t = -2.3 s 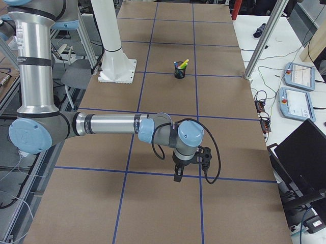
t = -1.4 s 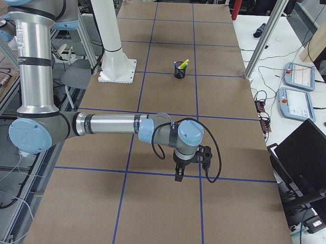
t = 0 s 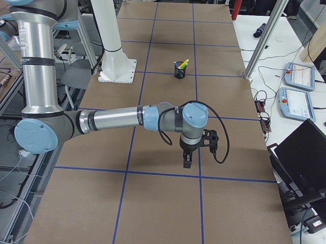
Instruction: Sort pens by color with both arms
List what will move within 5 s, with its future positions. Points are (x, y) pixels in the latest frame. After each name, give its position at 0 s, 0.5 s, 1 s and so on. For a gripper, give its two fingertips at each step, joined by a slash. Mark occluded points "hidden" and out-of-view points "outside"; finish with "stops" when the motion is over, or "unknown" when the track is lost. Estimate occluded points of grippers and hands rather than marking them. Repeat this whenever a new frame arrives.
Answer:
robot's left gripper: outside outside outside outside/(193, 4) (195, 2)/(193, 7) stops
robot's right gripper: (186, 147)/(186, 165) (195, 123)/(196, 140) (200, 96)/(203, 110) (194, 77)/(196, 89) (186, 60)/(183, 71) (185, 50)/(181, 59) (178, 53)/(174, 60) (178, 56)/(174, 63) (176, 59)/(174, 64) stops

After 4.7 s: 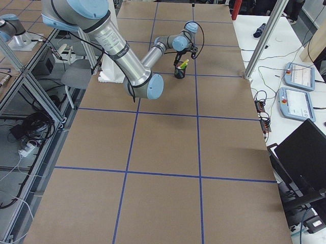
blue marker pen: (178, 69) (178, 69) (178, 69) (178, 69) (178, 69) (179, 69) (179, 69) (177, 65) (174, 58) (186, 53) (201, 51)
robot's right gripper: (177, 61)/(175, 65) (176, 61)/(174, 65) (176, 62)/(174, 66) (175, 62)/(174, 65) (175, 61)/(174, 65) (174, 62)/(173, 65) (174, 63)/(173, 65) (172, 59)/(171, 60) (168, 51)/(168, 52) (171, 44)/(171, 46) (195, 47)/(194, 49)

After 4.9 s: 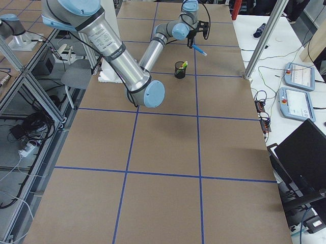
blue marker pen: (199, 50) (212, 62) (224, 73) (225, 81) (224, 85) (223, 87) stops
robot's left gripper: (194, 3)/(193, 7) (194, 3)/(193, 7) (195, 3)/(193, 7) (195, 4)/(194, 8) (196, 4)/(195, 8) (198, 4)/(197, 8) (203, 6)/(202, 10) (202, 17)/(202, 20) (193, 30)/(195, 33) (185, 40)/(190, 44) (183, 48)/(188, 50)
robot's right gripper: (191, 46)/(191, 48) (215, 60)/(215, 62) (220, 73)/(220, 75) (216, 80)/(216, 82) (216, 84)/(216, 85) (215, 82)/(217, 86) (218, 72)/(221, 81) (221, 67)/(222, 77) (219, 71)/(218, 81) (216, 74)/(215, 85) (216, 74)/(215, 85)

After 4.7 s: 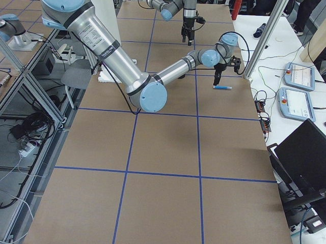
robot's left gripper: (184, 43)/(189, 46) (183, 50)/(188, 52) (182, 56)/(187, 58) (183, 60)/(191, 61) (183, 63)/(193, 63) (181, 63)/(190, 65) (179, 64)/(190, 65) (177, 66)/(186, 67) (177, 67)/(184, 68) (177, 67)/(184, 68) (179, 68)/(182, 68)

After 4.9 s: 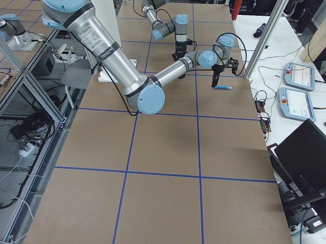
white marker with red cap: hidden hidden hidden (174, 53) (190, 48) (207, 43) (216, 49) (222, 60) (223, 67) (222, 72) (221, 75)
robot's left gripper: (179, 68)/(182, 68) (177, 67)/(179, 67) (173, 61)/(175, 62) (170, 51)/(172, 51) (182, 40)/(184, 40) (199, 40)/(200, 40) (213, 51)/(213, 51) (214, 62)/(215, 63) (213, 69)/(213, 71) (213, 73)/(214, 74) (214, 74)/(214, 75)

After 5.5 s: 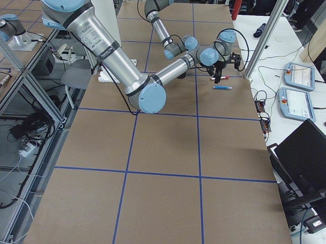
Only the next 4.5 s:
robot's left gripper: (214, 72)/(215, 77) (216, 68)/(218, 75) (224, 58)/(226, 64) (227, 47)/(229, 52) (225, 38)/(228, 42) stops
robot's right gripper: (217, 72)/(216, 83) (217, 72)/(216, 83) (215, 71)/(215, 82) (208, 67)/(207, 78) (196, 64)/(197, 76) (188, 61)/(190, 73) (184, 62)/(186, 72) (182, 63)/(184, 70) stops

